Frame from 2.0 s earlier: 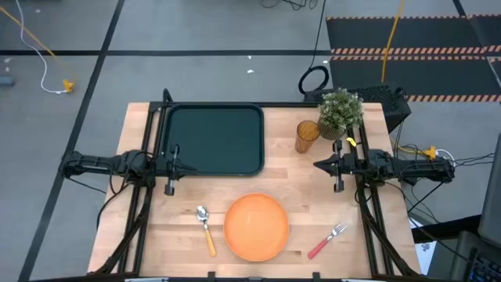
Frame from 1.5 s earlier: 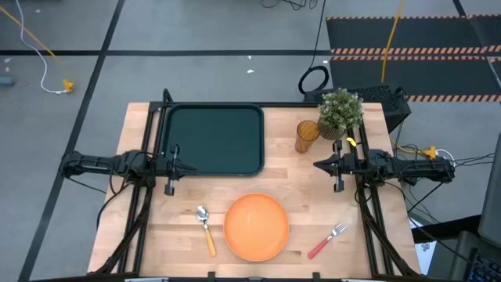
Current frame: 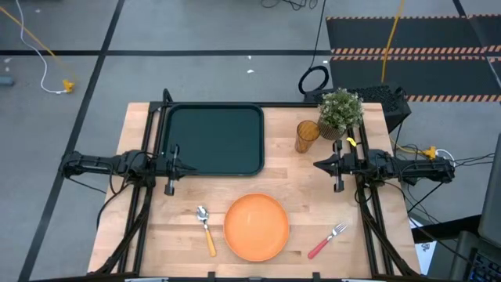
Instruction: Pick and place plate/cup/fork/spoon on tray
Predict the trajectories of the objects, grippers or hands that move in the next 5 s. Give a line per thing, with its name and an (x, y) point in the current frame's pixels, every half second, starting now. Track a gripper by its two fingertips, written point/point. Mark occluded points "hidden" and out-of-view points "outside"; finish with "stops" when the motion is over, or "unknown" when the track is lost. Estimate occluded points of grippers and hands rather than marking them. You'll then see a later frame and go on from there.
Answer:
robot's left gripper: (197, 171)/(197, 173) (197, 171)/(197, 173) (197, 171)/(197, 173) (197, 171)/(197, 173) (196, 169)/(196, 171) (183, 138)/(183, 140) (186, 109)/(186, 111) (211, 101)/(212, 103) (230, 103)/(230, 104) (241, 109)/(241, 111) (247, 112)/(248, 114)
robot's right gripper: (312, 166)/(312, 166) (312, 166)/(312, 166) (312, 166)/(312, 166) (312, 166)/(312, 166) (312, 166)/(312, 166) (312, 166)/(312, 166) (312, 165)/(312, 165) (313, 165)/(313, 165) (313, 165)/(313, 165) (314, 163)/(314, 163) (318, 153)/(318, 153)

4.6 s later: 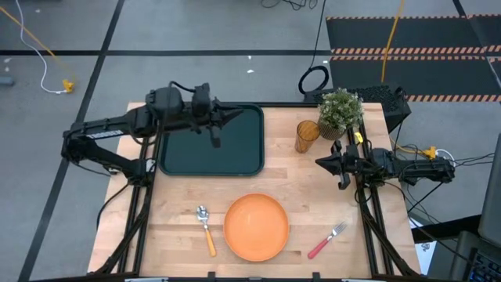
amber translucent cup: (306, 136) (306, 136) (306, 136) (306, 136) (306, 136) (306, 136) (306, 136) (306, 136) (305, 136) (297, 132) (278, 117)
robot's left gripper: (244, 109)/(244, 111) (247, 114)/(248, 115) (245, 114)/(246, 115) (239, 125)/(239, 126) (236, 127)/(237, 129) (236, 127)/(237, 128) (236, 128)/(237, 129) (237, 135)/(238, 136) (237, 135)/(238, 136) (236, 126)/(236, 127) (235, 120)/(236, 121)
robot's right gripper: (314, 163)/(314, 163) (321, 148)/(321, 148) (319, 132)/(319, 132) (308, 113)/(308, 113) (298, 129)/(298, 129) (301, 137)/(303, 128) (302, 139)/(303, 128) (307, 148)/(307, 138) (308, 145)/(308, 144) (298, 136)/(298, 136) (284, 122)/(284, 122)

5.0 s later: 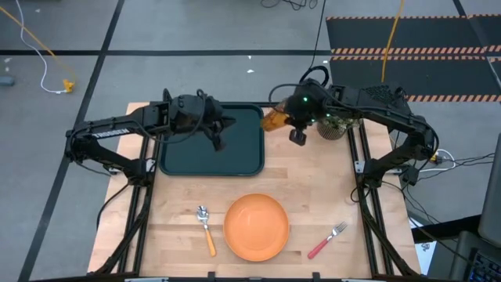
amber translucent cup: (278, 117) (256, 107) (248, 91) (238, 69) (238, 65) (246, 88) (253, 104) (254, 109) stops
robot's left gripper: (235, 120)/(236, 121) (234, 120)/(236, 123) (229, 95)/(233, 104) (221, 80)/(227, 88) (218, 91)/(224, 98) (210, 105)/(216, 113) (208, 111)/(214, 118) (215, 118)/(221, 125) (218, 119)/(224, 125) stops
robot's right gripper: (284, 122)/(284, 122) (266, 114)/(266, 114) (257, 101)/(257, 101) (251, 75)/(251, 75) (242, 65)/(242, 65) (247, 90)/(247, 90) (252, 103)/(252, 103) (254, 108)/(254, 107) (256, 118)/(256, 116) (254, 116)/(255, 113) (248, 115)/(250, 106)

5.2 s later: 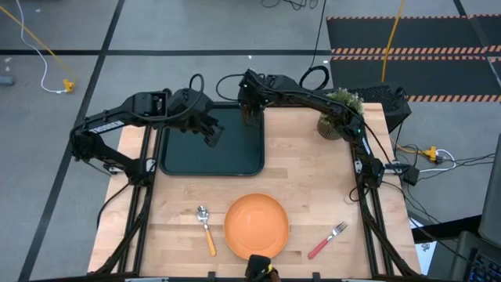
robot's left gripper: (217, 122)/(223, 128) (205, 138)/(212, 144) (206, 172)/(213, 175) (218, 195)/(226, 197) (225, 215)/(234, 216) (225, 215)/(234, 216) (223, 212)/(232, 212) (219, 209)/(228, 210) (222, 210)/(230, 211) (226, 209)/(229, 210) (229, 208)/(229, 209)
robot's right gripper: (247, 112)/(250, 102) (249, 99)/(254, 88) (270, 90)/(277, 79) (286, 89)/(292, 77) (293, 92)/(299, 80) (293, 92)/(298, 80) (291, 90)/(297, 77) (286, 89)/(292, 77) stops

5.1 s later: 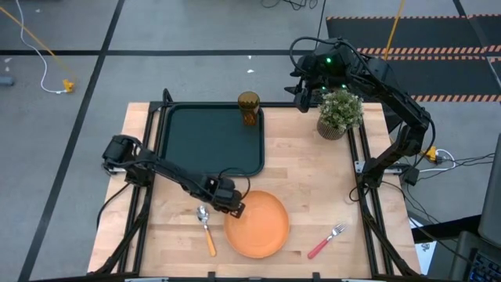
orange plate: (257, 224) (251, 188) (237, 169) (225, 154) (218, 150) (216, 149) (215, 135) stops
robot's left gripper: (229, 207)/(230, 207) (221, 177)/(221, 177) (203, 156)/(203, 156) (198, 142)/(198, 142) (190, 140)/(190, 140) (191, 140)/(191, 140) (188, 129)/(188, 129) (190, 132)/(191, 132) (188, 130)/(189, 130) (185, 128)/(186, 128) (184, 135)/(186, 135)

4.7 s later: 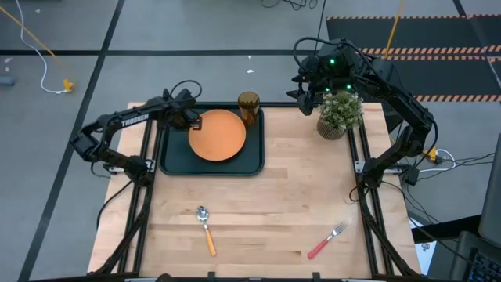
robot's left gripper: (184, 129)/(186, 129) (185, 135)/(187, 135) (185, 133)/(194, 132) (187, 134)/(193, 134) (194, 127)/(198, 128) (199, 136)/(203, 138) (200, 136)/(203, 138) (202, 142)/(206, 143) (204, 149)/(207, 151) stops
robot's right gripper: (287, 92)/(292, 81) (287, 92)/(292, 81) (286, 91)/(291, 79) (288, 92)/(295, 81) (295, 124)/(306, 123) (301, 188)/(314, 189) (322, 217)/(336, 218) (319, 236)/(332, 236) (322, 240)/(333, 239) (323, 241)/(334, 240) (317, 237)/(328, 236)

